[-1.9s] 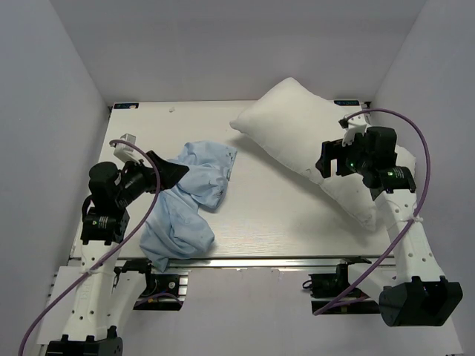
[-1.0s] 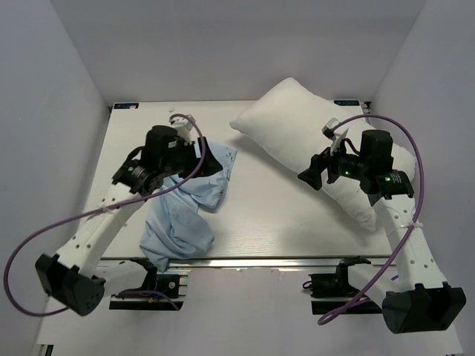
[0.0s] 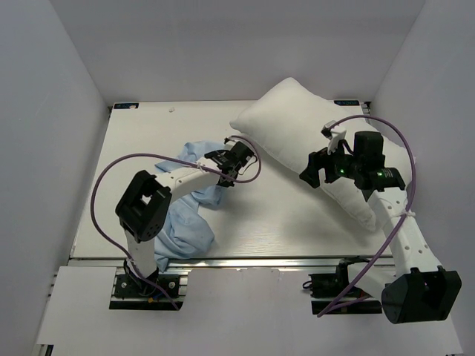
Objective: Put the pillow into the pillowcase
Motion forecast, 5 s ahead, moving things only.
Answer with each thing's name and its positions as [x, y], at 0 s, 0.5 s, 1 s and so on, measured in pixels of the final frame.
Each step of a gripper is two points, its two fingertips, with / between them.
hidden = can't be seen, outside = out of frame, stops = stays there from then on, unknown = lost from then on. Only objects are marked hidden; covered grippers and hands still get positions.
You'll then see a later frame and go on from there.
light blue pillowcase: [186, 200] [185, 195] [183, 188] [176, 177] [174, 175] [175, 177] [181, 180] [194, 186] [199, 191] stops
robot's left gripper: [218, 180]/[219, 181] [188, 137]/[188, 137] [176, 120]/[176, 120] [152, 73]/[152, 73] [151, 73]/[151, 73] [156, 78]/[156, 78] [169, 87]/[169, 87] [198, 104]/[198, 104] [206, 118]/[206, 118] [208, 125]/[208, 125] [206, 128]/[206, 128]
robot's right gripper: [300, 175]/[318, 165] [297, 172]/[314, 159] [275, 173]/[288, 154] [255, 154]/[271, 134] [217, 162]/[232, 140] [201, 154]/[216, 135] [218, 146]/[219, 145] [246, 149]/[248, 147] [273, 114]/[295, 101] [285, 113]/[303, 107] [298, 108]/[298, 108]

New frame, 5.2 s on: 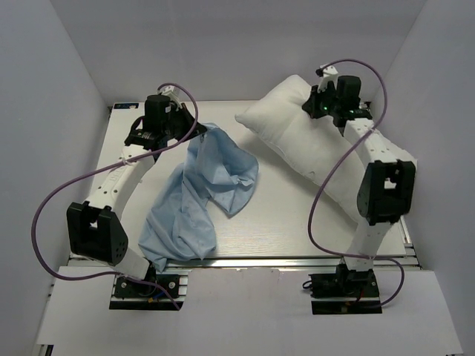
white pillow: [329, 145] [321, 164] [320, 194] [313, 201] [308, 189] [306, 188] [304, 177] [305, 176] [303, 181] [300, 178] [299, 172]
robot's left gripper: [204, 129]/[204, 129] [197, 121]/[197, 121] [201, 116]/[201, 116] [203, 119]/[203, 119] [206, 122]/[206, 122] [216, 120]/[216, 120] [228, 125]/[228, 125] [224, 120]/[224, 120] [217, 117]/[217, 117] [222, 127]/[222, 127] [225, 130]/[225, 130]
robot's right gripper: [304, 106]/[304, 106] [312, 131]/[312, 131] [298, 178]/[298, 178] [275, 177]/[275, 177] [276, 158]/[276, 158] [265, 169]/[265, 169] [268, 145]/[268, 145] [267, 146]/[267, 146] [263, 165]/[263, 165] [257, 154]/[257, 154] [257, 147]/[257, 147]

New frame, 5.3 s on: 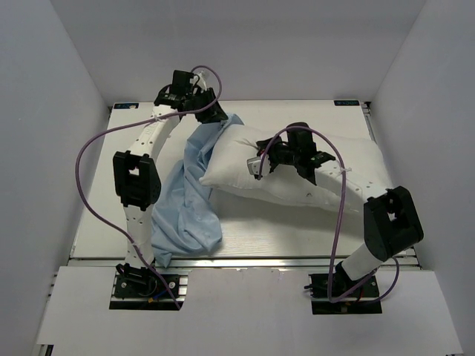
white pillow: [298, 168] [296, 173] [296, 174] [298, 174] [301, 172] [302, 160] [301, 149] [301, 145] stops
robot's left gripper: [222, 120]/[227, 118] [187, 131]/[202, 126] [188, 177]/[201, 169] [213, 181]/[226, 174] [221, 184]/[229, 180] [231, 182]/[235, 180] [237, 174]/[241, 172] [221, 161]/[234, 155] [189, 173]/[202, 164] [202, 166]/[213, 159] [211, 151]/[216, 148]
robot's right gripper: [257, 144]/[257, 143] [265, 148]/[264, 126] [243, 213]/[241, 185] [277, 192]/[288, 165] [321, 191]/[338, 175] [329, 160]/[329, 160] [325, 139]/[332, 132] [281, 149]/[290, 121] [253, 182]/[252, 157] [249, 184]/[247, 162] [249, 184]/[247, 162]

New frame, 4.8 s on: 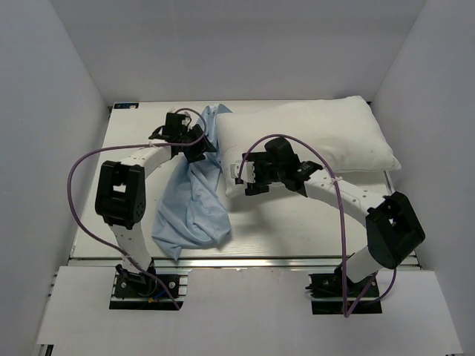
white pillow: [301, 144] [301, 144] [301, 144] [301, 144] [301, 141] [303, 138] [307, 136] [307, 139] [307, 144] [307, 147] [307, 150]
light blue pillowcase: [195, 187] [195, 187] [195, 187] [195, 188] [195, 188] [195, 188] [195, 189] [196, 192] [196, 195] stops
robot's left gripper: [206, 157]/[216, 151] [212, 152]/[213, 152] [208, 148]/[208, 148] [209, 151]/[210, 151] [212, 153]/[213, 153] [214, 155]/[214, 155] [211, 165]/[211, 165] [205, 171]/[207, 170] [198, 153]/[209, 150] [204, 150]/[216, 149] [201, 148]/[207, 147]
robot's right gripper: [249, 184]/[247, 162] [249, 184]/[248, 161] [249, 177]/[246, 150] [261, 205]/[254, 181] [248, 184]/[246, 167] [249, 164]/[249, 164] [254, 158]/[254, 158] [260, 173]/[260, 173] [262, 181]/[258, 160] [229, 120]/[242, 98] [233, 143]/[246, 126]

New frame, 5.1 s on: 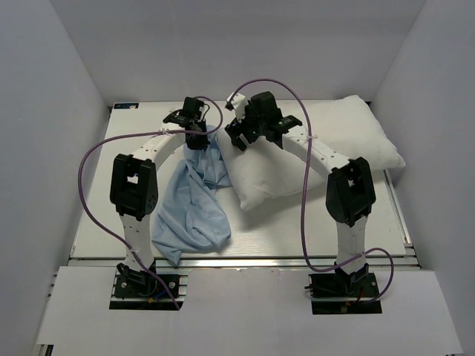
white pillow: [307, 151] [307, 149] [305, 147] [299, 146] [301, 141] [301, 139] [301, 139] [301, 139] [304, 133] stops
light blue pillowcase: [196, 197] [195, 193] [195, 190] [194, 186] [195, 186] [195, 184] stops
robot's left gripper: [204, 148]/[204, 148] [208, 132]/[208, 132] [219, 122]/[219, 122] [234, 108]/[234, 108] [235, 109]/[237, 107] [196, 127]/[204, 123] [206, 174]/[214, 169] [205, 176]/[213, 171] [205, 172]/[214, 168] [211, 164]/[219, 160] [226, 171]/[234, 167]
robot's right gripper: [234, 142]/[247, 126] [241, 136]/[242, 135] [242, 124]/[242, 123] [230, 120]/[230, 120] [239, 110]/[239, 110] [245, 106]/[259, 91] [254, 159]/[255, 131] [246, 176]/[246, 152] [244, 142]/[244, 142] [250, 133]/[251, 133] [250, 136]/[250, 135]

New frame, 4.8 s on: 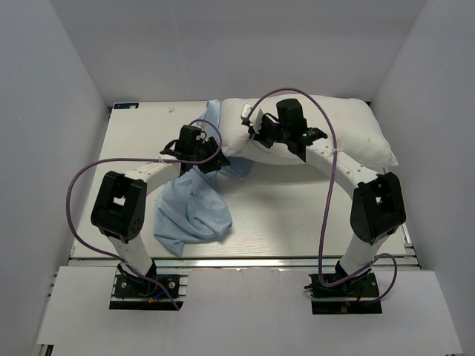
white pillow: [306, 131] [306, 131] [306, 132] [303, 135] [302, 139] [300, 151] [299, 156] stops
light blue pillowcase: [199, 184] [199, 185] [198, 186] [194, 194] [192, 202] [193, 213] [194, 219] stops
robot's left gripper: [222, 167]/[229, 163] [227, 168]/[229, 167] [224, 168]/[224, 168] [225, 155]/[225, 155] [234, 155]/[234, 155] [227, 161]/[227, 161] [224, 174]/[232, 169] [193, 168]/[204, 161] [189, 163]/[199, 155] [202, 159]/[210, 153] [208, 152]/[208, 152]
robot's right gripper: [250, 135]/[250, 135] [250, 136]/[250, 136] [251, 134]/[251, 134] [244, 149]/[244, 149] [242, 150]/[242, 150] [254, 187]/[254, 187] [257, 205]/[257, 200] [254, 184]/[259, 161] [222, 144]/[235, 129] [226, 146]/[228, 143] [229, 147]/[229, 147]

